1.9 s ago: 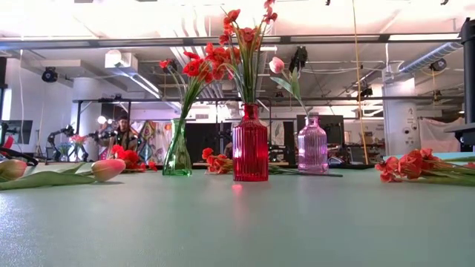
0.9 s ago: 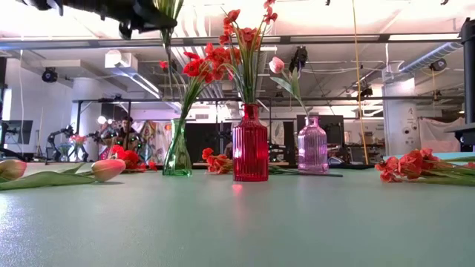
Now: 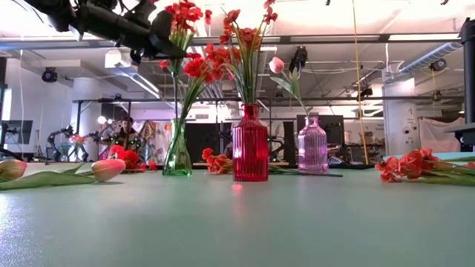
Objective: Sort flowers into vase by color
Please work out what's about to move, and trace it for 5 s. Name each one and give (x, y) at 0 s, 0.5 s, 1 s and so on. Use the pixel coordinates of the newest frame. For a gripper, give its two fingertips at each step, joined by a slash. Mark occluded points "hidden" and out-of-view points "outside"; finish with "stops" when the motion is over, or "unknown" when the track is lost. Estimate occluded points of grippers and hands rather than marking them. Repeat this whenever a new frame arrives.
red flower bunch: (180, 56) (180, 65) (180, 73) (175, 81) (170, 86) stops
robot's left gripper: (186, 55)/(186, 55) (188, 61)/(188, 60) (181, 67)/(187, 64) (173, 69)/(181, 62) (161, 67)/(168, 59) (151, 51)/(158, 41) (119, 12)/outside outside outside (151, 1)/outside (156, 6)/outside
robot's right gripper: outside outside outside outside outside outside outside/(323, 9) (423, 40)/(425, 60) (470, 86)/outside outside outside

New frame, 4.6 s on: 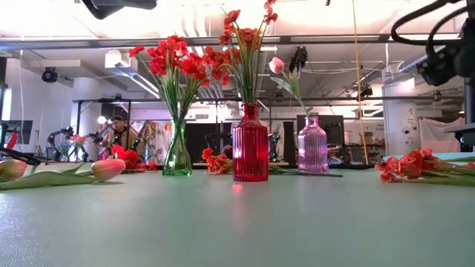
orange-red flower bunch: (438, 168) (431, 168) (421, 169) (413, 170) (401, 163) (364, 70) (313, 33) (268, 19) (261, 24) (256, 28) (255, 32)
robot's left gripper: (152, 5)/outside (156, 6)/outside (158, 7)/outside (160, 8)/outside (161, 10)/outside (160, 11)/outside stops
robot's right gripper: outside outside (474, 170)/outside (473, 196)/outside (459, 181)/(460, 181) (374, 77)/(375, 78) outside outside outside (254, 11)/(255, 11) (253, 23)/(253, 23)

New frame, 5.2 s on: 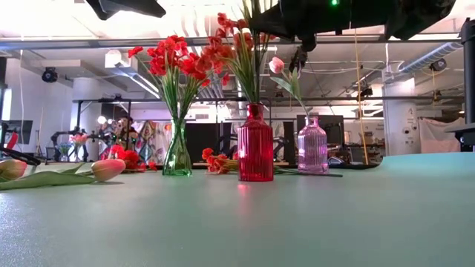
orange-red flower bunch: (254, 33) (247, 37) (249, 40) (251, 43) (252, 45) (254, 46) (255, 47) (255, 47) (254, 48) (253, 53) (252, 59)
robot's right gripper: (252, 25)/(253, 26) (249, 26)/(255, 32) (253, 22)/(262, 33) (261, 28)/(265, 34) (263, 39)/(263, 39) (264, 49)/(264, 49) (262, 43)/(266, 48) (253, 35)/(262, 49) (248, 35)/(254, 44) (252, 41)/(252, 41) (253, 48)/(253, 48)

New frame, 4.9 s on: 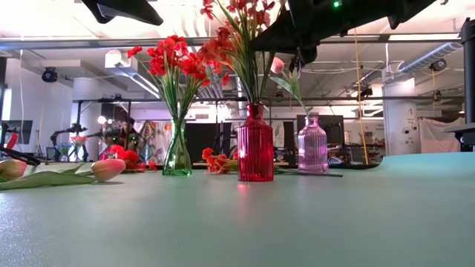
orange-red flower bunch: (252, 57) (250, 63) (251, 66) (253, 68) (255, 68) (257, 67) stops
pink tulip: (53, 177) (53, 177) (53, 177) (53, 177) (53, 177) (53, 177) (53, 177) (53, 177) (60, 164) (78, 132) (95, 100)
robot's left gripper: (161, 21)/outside (161, 21)/outside (161, 21)/outside (161, 21)/outside (160, 22)/outside (150, 35)/(151, 6) (81, 124)/(89, 105) (59, 160)/(72, 152) (25, 186)/(38, 188) (37, 190)/(38, 190) (70, 142)/(70, 142)
robot's right gripper: (253, 47)/(253, 47) (255, 55)/(255, 55) (256, 60)/(257, 60) (257, 63)/(258, 63) (258, 52)/(263, 59) (265, 36)/(271, 48) (283, 19)/(288, 37) (290, 4)/(293, 24) (291, 4)/(294, 24) (295, 6)/(298, 26) (319, 26)/(321, 44)

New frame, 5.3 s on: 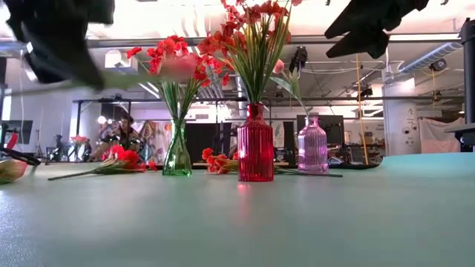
pink tulip: (105, 80) (151, 43) (183, 26) (195, 38) (216, 47) (269, 40) (323, 33) (314, 31) (307, 46) (304, 59) (304, 100)
robot's left gripper: (98, 88)/(98, 88) outside outside outside outside outside (174, 21)/outside (169, 28)/(168, 7) (168, 34)/(167, 14) stops
robot's right gripper: (326, 37)/(328, 54) (314, 24)/(308, 49) outside/(234, 18) outside/(212, 0) outside outside (320, 7)/(321, 7) (310, 24)/(310, 24) (305, 47)/(305, 47) (302, 57)/(303, 57) (306, 61)/(315, 63)

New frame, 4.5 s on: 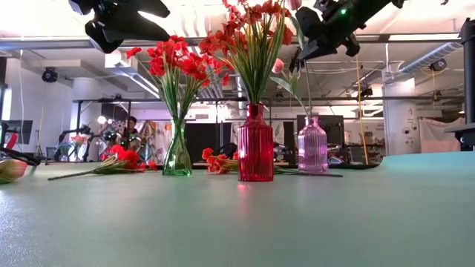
pink tulip: (304, 59) (304, 100) (319, 102) stops
robot's left gripper: (167, 35)/(167, 16) (167, 36)/(166, 16) (148, 62)/(149, 41) (117, 58)/(121, 41) (95, 69)/(101, 55) (5, 87)/(14, 74) outside outside (39, 100)/(49, 92) (72, 127)/(83, 126) (95, 138)/(107, 138)
robot's right gripper: (302, 57)/(303, 57) (306, 61)/(315, 63) (316, 59)/(327, 63) (315, 47)/(326, 53) (317, 32)/(326, 41) (324, 12)/(329, 29) (359, 7)/(361, 30) (397, 28)/(394, 54) (387, 37)/(383, 64) (361, 43)/(362, 62) (360, 45)/(361, 63)

